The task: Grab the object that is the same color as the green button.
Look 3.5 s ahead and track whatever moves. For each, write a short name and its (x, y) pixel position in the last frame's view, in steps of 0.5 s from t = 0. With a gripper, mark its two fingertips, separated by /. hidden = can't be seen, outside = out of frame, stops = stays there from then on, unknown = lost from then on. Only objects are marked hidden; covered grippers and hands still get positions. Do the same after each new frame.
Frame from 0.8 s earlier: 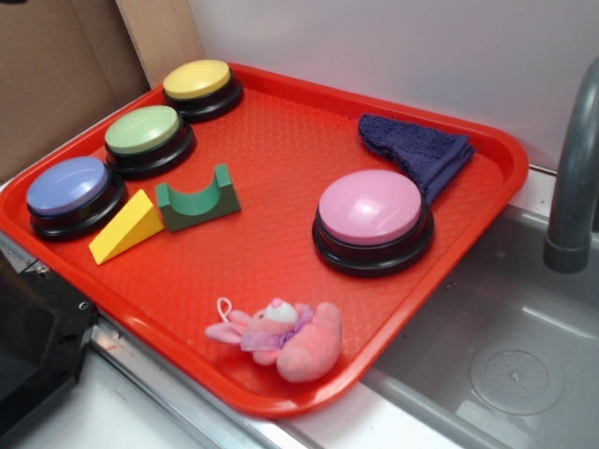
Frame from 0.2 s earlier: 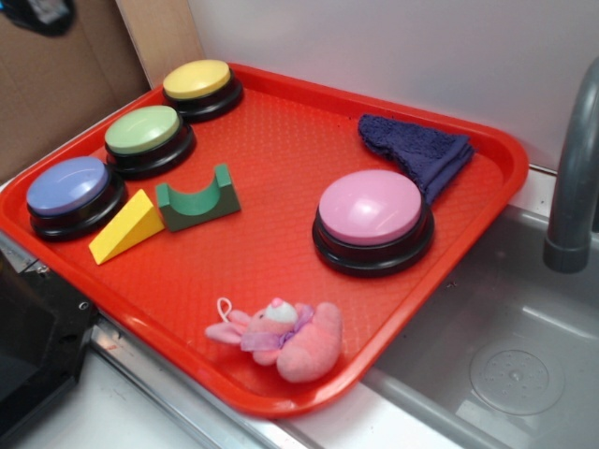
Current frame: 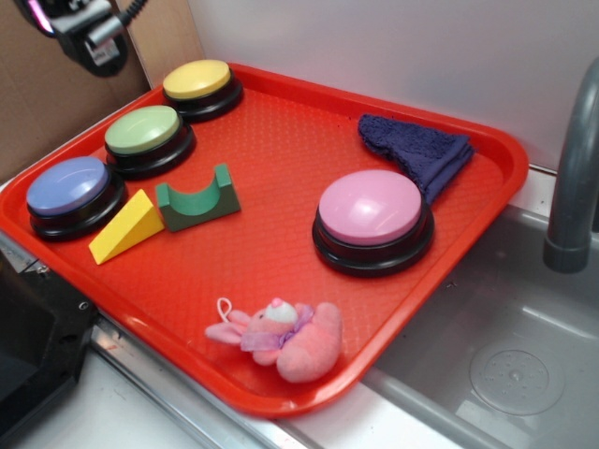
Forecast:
robot's right gripper: (72, 32)/(113, 58) (167, 101)/(191, 139) (196, 156)/(215, 200) (204, 185)/(221, 232) (201, 191)/(219, 237) (205, 197)/(222, 238) (212, 201)/(226, 229) (198, 186)/(212, 212)

